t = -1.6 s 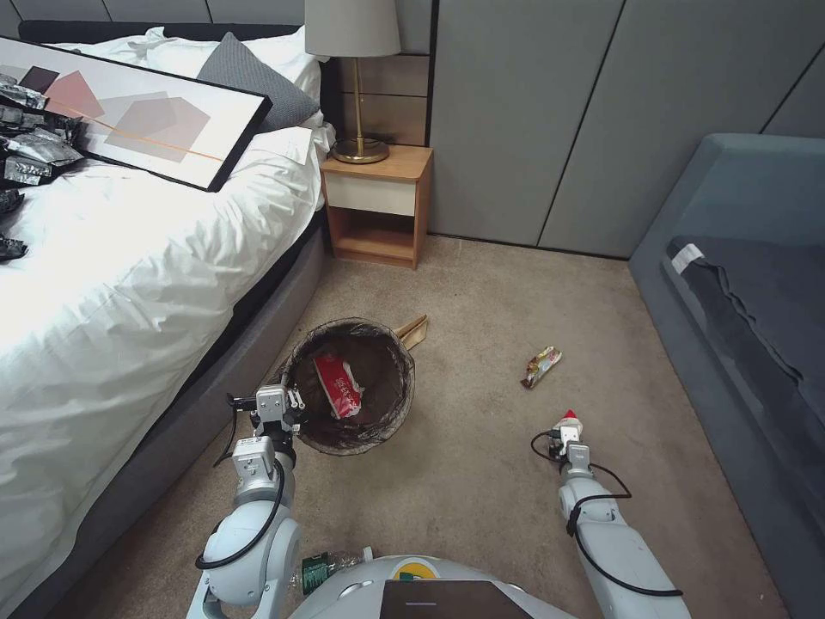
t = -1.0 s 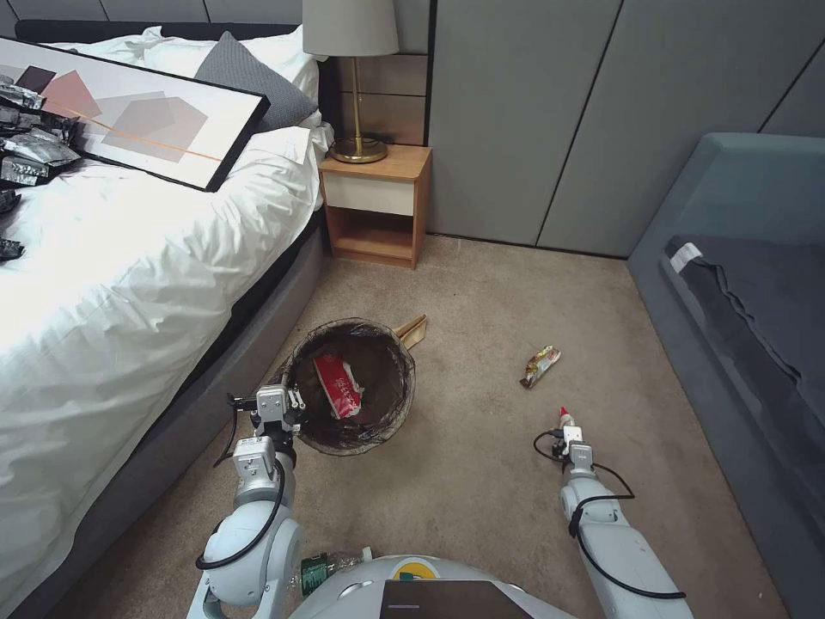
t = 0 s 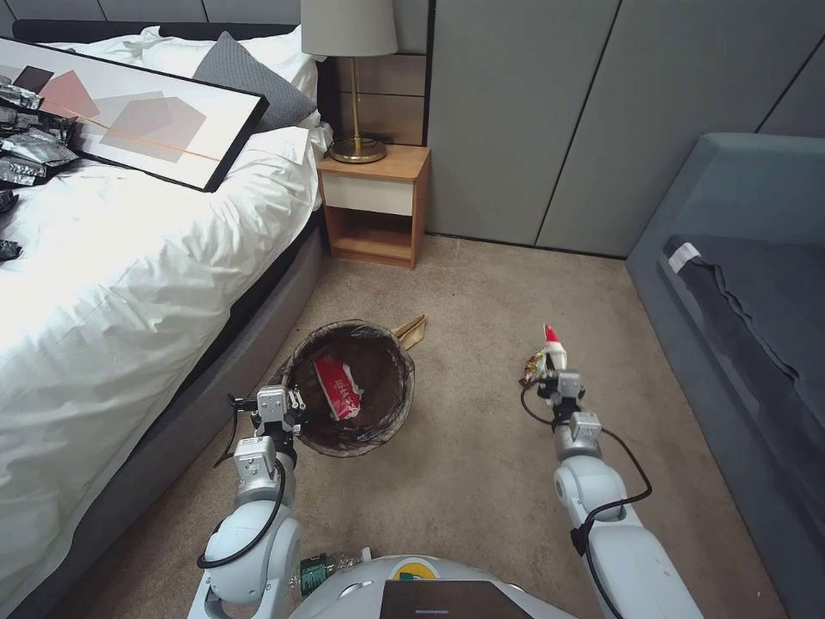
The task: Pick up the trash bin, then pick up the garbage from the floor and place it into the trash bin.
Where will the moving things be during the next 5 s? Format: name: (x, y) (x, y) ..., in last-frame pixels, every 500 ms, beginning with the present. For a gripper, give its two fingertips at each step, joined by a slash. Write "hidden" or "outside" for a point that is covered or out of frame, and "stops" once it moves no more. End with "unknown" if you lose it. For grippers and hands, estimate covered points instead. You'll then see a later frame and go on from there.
round lined trash bin: (347, 387) (359, 392) (372, 398) (380, 400) (382, 397) (382, 396) (382, 396) (376, 396) (373, 394) stops
red and white paper wrapper: (554, 349) (492, 344) (430, 339) (390, 345) (382, 368) (367, 392) (359, 399) (354, 400) (350, 397) stops
red printed carton: (338, 387) (352, 392) (365, 398) (374, 400) (374, 399) (374, 399) (375, 399) (373, 399) (370, 396) stops
robot's left gripper: (293, 370)/(293, 370) (296, 372)/(297, 372) (317, 378)/(317, 378) (327, 381)/(328, 381) (327, 379)/(327, 379) (326, 378)/(326, 378) (326, 378)/(327, 378) (326, 378)/(326, 378) (322, 378)/(322, 378) (316, 374)/(317, 374) (315, 374)/(316, 374)
robot's right gripper: (563, 388)/(563, 388) (529, 320)/(529, 320) (430, 301)/(429, 301) (378, 357)/(377, 357) (376, 372)/(374, 373) (388, 365)/(363, 383) (401, 362)/(358, 393) (405, 358)/(361, 389) (498, 296)/(440, 312) (591, 327)/(529, 327) (604, 360)/(546, 354)

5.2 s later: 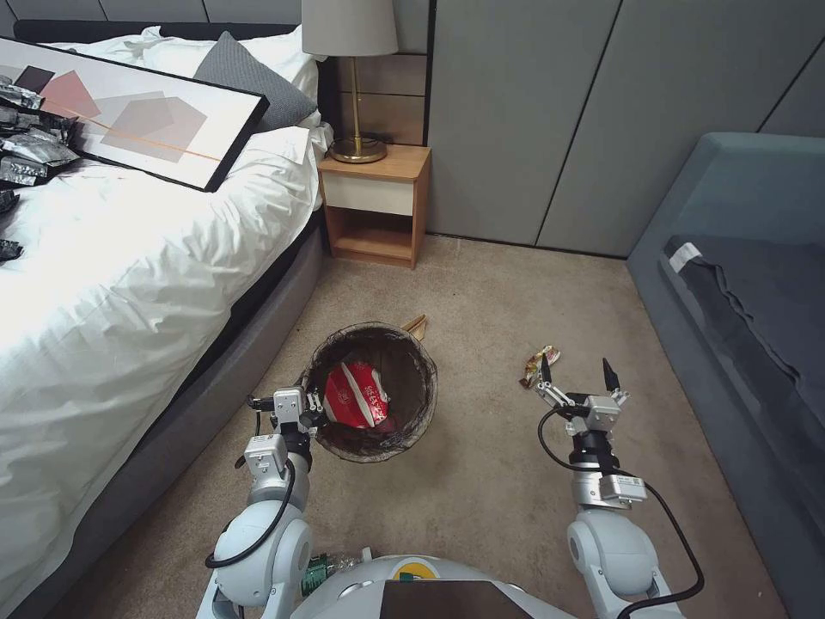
gold foil snack wrapper: (540, 366) (540, 366) (545, 383) (554, 408) (563, 433) stops
clear bottle with green label: (325, 569) (325, 569) (316, 578) (304, 593) (291, 609) stops
yellow and brown snack bag: hidden hidden (339, 441) (338, 471) (336, 502) stops
robot's right gripper: (603, 360)/(545, 355) (602, 359)/(546, 354) (602, 358)/(546, 353) (605, 356)/(548, 351) (611, 354)/(551, 349) (608, 361)/(551, 355) (586, 390)/(538, 380) (581, 427)/(538, 414) (584, 428)/(543, 416) (581, 433)/(548, 424) (570, 437)/(561, 435)

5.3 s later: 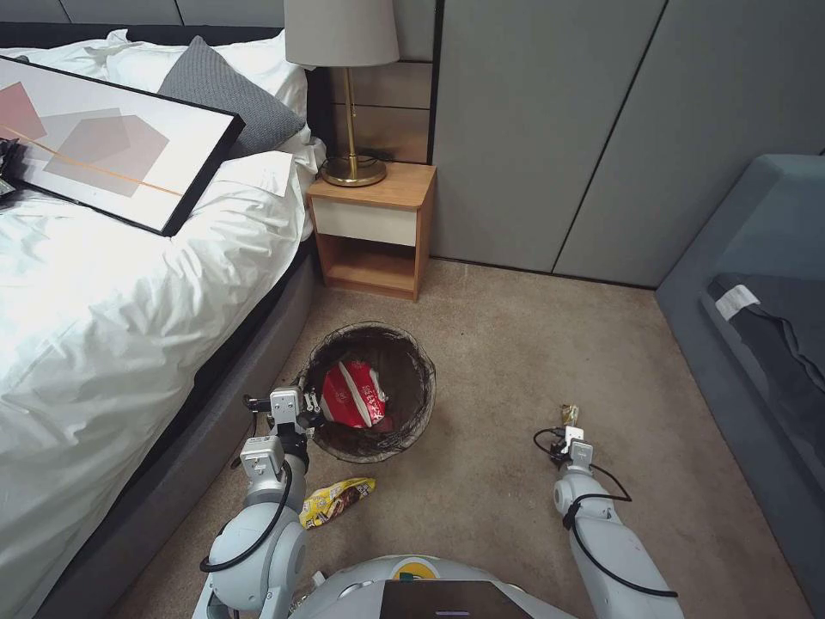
red and white paper wrapper: (343, 395) (344, 395) (347, 397) (355, 401) (359, 401) (357, 397) (356, 393) (355, 393) (352, 390) stops
gold foil snack wrapper: (567, 431) (567, 393) (510, 320) (420, 318) (378, 350) (370, 378) (363, 407) (363, 407) (361, 404) stops
robot's right gripper: (567, 436)/(566, 436) (569, 408)/(569, 408) (508, 320)/(508, 320) (406, 333)/(406, 333) (375, 376)/(375, 377) (379, 379)/(368, 389) (390, 372)/(358, 400) (404, 362)/(361, 398) (524, 306)/(467, 314) (574, 341)/(518, 338) (576, 352)/(522, 348)

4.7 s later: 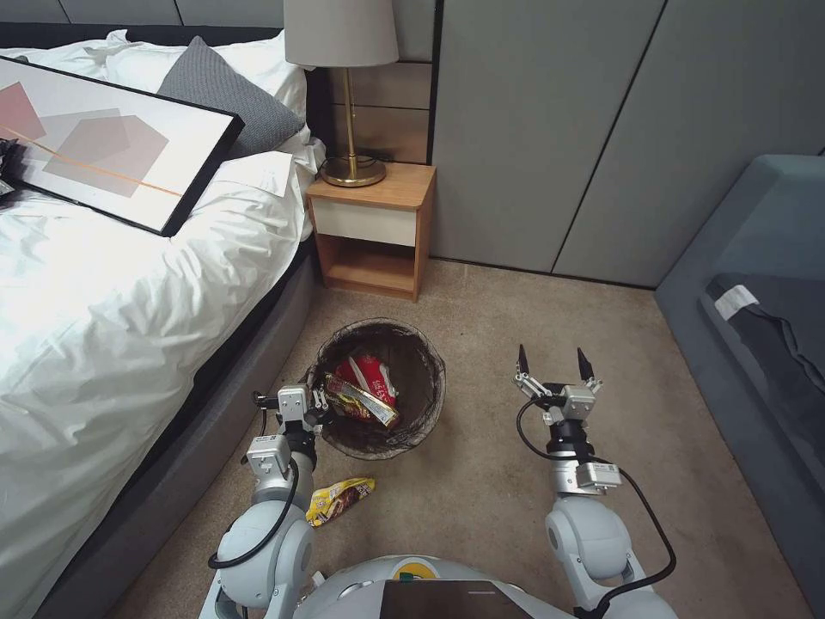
brown paper bag: hidden hidden hidden hidden hidden (401, 455) (401, 455) (418, 457) (439, 459) (456, 460) (456, 460)
clear bottle with green label: (291, 609) (291, 609) (291, 609) (291, 609) (291, 611) hidden hidden hidden hidden (320, 576) (320, 576)
yellow and brown snack bag: (336, 502) (336, 502) (336, 502) (334, 515) (331, 555) (328, 571) (329, 567) (338, 556) (350, 544) (360, 534) (360, 534)

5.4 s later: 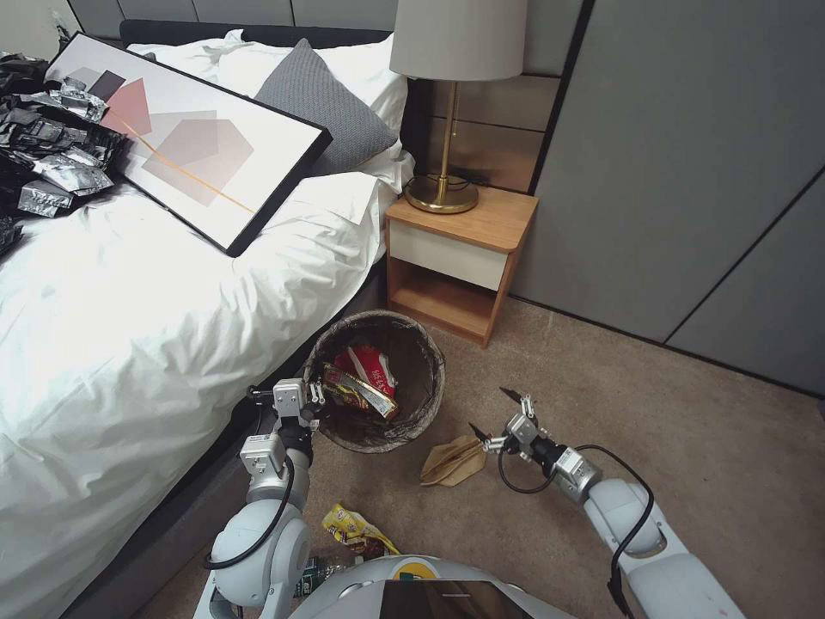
brown paper bag: (456, 460) (456, 460) (456, 460) (456, 460) (456, 460) (453, 457) (448, 449) (449, 426) (456, 385) (464, 343) (446, 327)
robot's right gripper: (508, 370)/(467, 392) (513, 428)/(502, 471) (492, 415)/(482, 456) (488, 420)/(479, 460) (481, 420)/(472, 460) (467, 426)/(460, 459) (460, 439)/(458, 451) (461, 445)/(461, 445) (462, 430)/(462, 430) (474, 377)/(474, 377) (473, 332)/(473, 332)

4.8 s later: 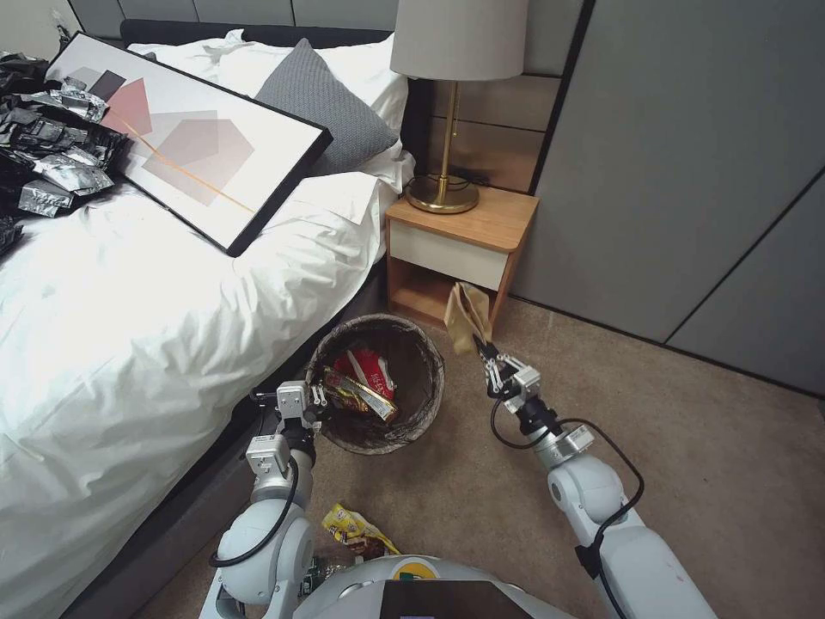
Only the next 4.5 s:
brown paper bag: (468, 319) (412, 340) (357, 362) (365, 366) (367, 391) (368, 391) (367, 394) stops
clear bottle with green label: (320, 576) (320, 576) (320, 576) (320, 576) (320, 576) (320, 576) (320, 576) (324, 573) (336, 563) (348, 553)
yellow and brown snack bag: (360, 534) (360, 534) (360, 534) (360, 534) (360, 534) (360, 534) (360, 534) (365, 533) (378, 530) (392, 527)
robot's right gripper: (477, 341)/(477, 341) (455, 319)/(455, 319) (374, 378)/(374, 378) (379, 382)/(379, 382) (392, 368)/(371, 392) (411, 352)/(369, 395) (510, 288)/(453, 304) (532, 323)/(477, 325) (531, 317)/(476, 319) (530, 316)/(476, 319)

